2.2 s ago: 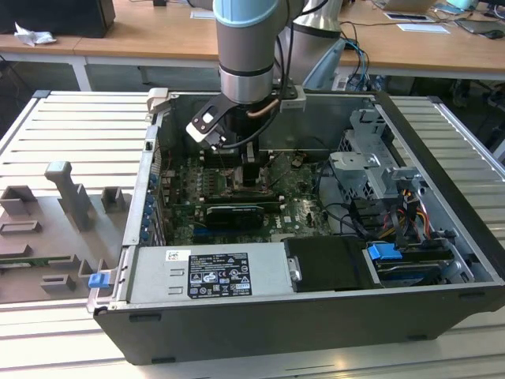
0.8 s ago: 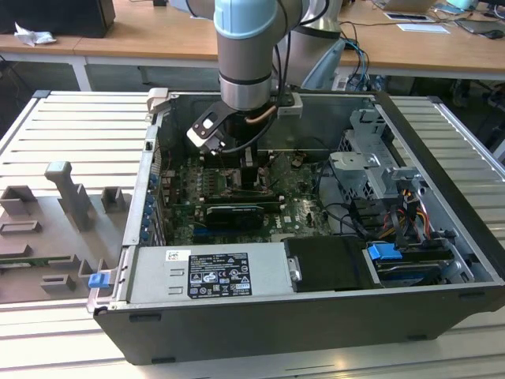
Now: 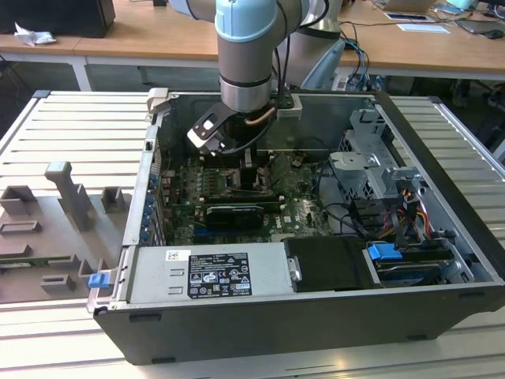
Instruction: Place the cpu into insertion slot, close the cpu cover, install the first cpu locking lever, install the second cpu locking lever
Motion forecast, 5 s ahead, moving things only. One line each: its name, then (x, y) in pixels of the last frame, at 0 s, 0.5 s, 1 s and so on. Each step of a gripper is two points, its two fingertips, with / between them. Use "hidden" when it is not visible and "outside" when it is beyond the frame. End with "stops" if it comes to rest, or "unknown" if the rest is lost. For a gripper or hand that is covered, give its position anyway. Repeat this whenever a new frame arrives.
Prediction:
gripper: (248, 192)/(246, 175) (248, 192)/(246, 176) (248, 192)/(246, 176) (248, 193)/(246, 174) (248, 185)/(247, 176) (247, 180)/(247, 180) (248, 179)/(247, 179) (248, 176)/(248, 176) (248, 172)/(248, 171) (250, 170)/(250, 169) (253, 167)/(253, 166)

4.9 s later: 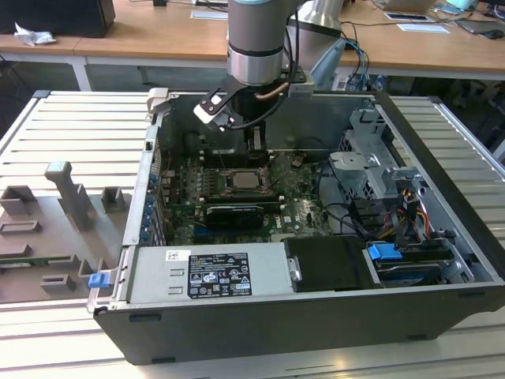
gripper: (253, 167)/(253, 167) (258, 166)/(258, 166) (260, 160)/(260, 159) (268, 158)/(268, 158) (270, 159)/(270, 158) (272, 159)/(272, 158) (277, 159)/(277, 158) (283, 159)/(283, 159) (287, 159)/(287, 159) stops

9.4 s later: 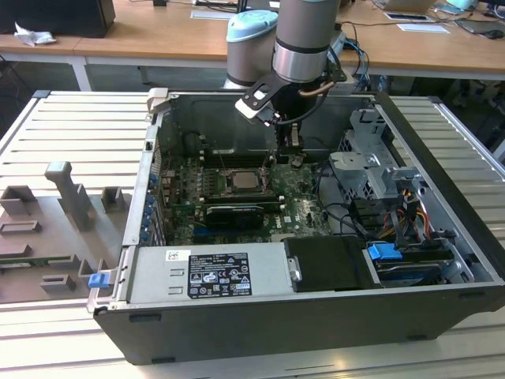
metal CPU socket cover: (265, 168) (261, 170) (256, 173) (252, 175) (247, 177) stops
gripper: (282, 165)/(282, 165) (281, 165)/(280, 165) (277, 165)/(277, 165) (275, 165)/(275, 165) (270, 165)/(270, 165) (266, 168)/(266, 168) (255, 172)/(255, 172) (252, 173)/(252, 173) (249, 174)/(249, 174) (244, 177)/(244, 177) (241, 179)/(241, 179)

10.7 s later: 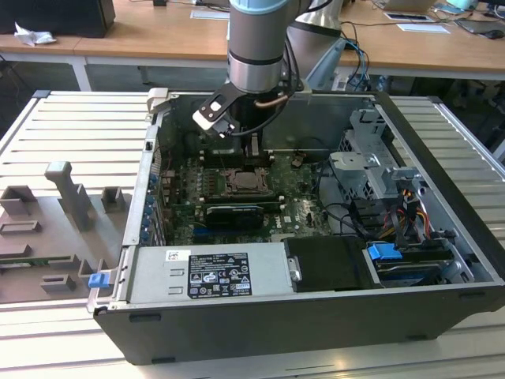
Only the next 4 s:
gripper: (249, 173)/(249, 173) (249, 172)/(249, 171) (249, 169)/(249, 169) (249, 166)/(249, 165) stops

